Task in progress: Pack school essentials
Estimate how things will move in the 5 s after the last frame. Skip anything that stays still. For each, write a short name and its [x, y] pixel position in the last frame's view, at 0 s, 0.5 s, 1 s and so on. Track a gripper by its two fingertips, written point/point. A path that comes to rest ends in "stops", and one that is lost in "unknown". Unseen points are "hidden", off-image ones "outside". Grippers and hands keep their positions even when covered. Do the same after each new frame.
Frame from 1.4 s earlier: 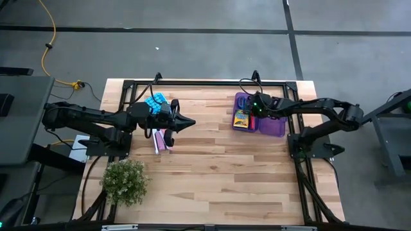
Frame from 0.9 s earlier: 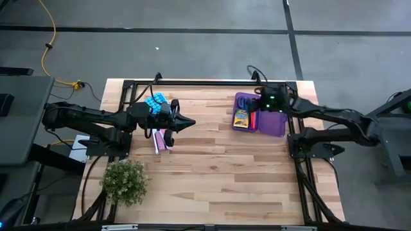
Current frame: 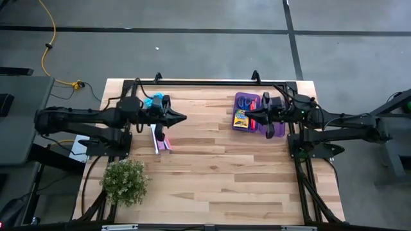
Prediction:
robot's left gripper: [187, 118]/[187, 118] [169, 107]/[169, 107] [165, 116]/[165, 116] [157, 129]/[157, 129] [161, 136]/[161, 136] stops
robot's right gripper: [244, 114]/[244, 114] [245, 117]/[245, 117] [244, 118]/[244, 118] [244, 119]/[244, 119] [244, 117]/[244, 117] [244, 118]/[244, 118] [254, 127]/[254, 127] [259, 135]/[259, 135] stops

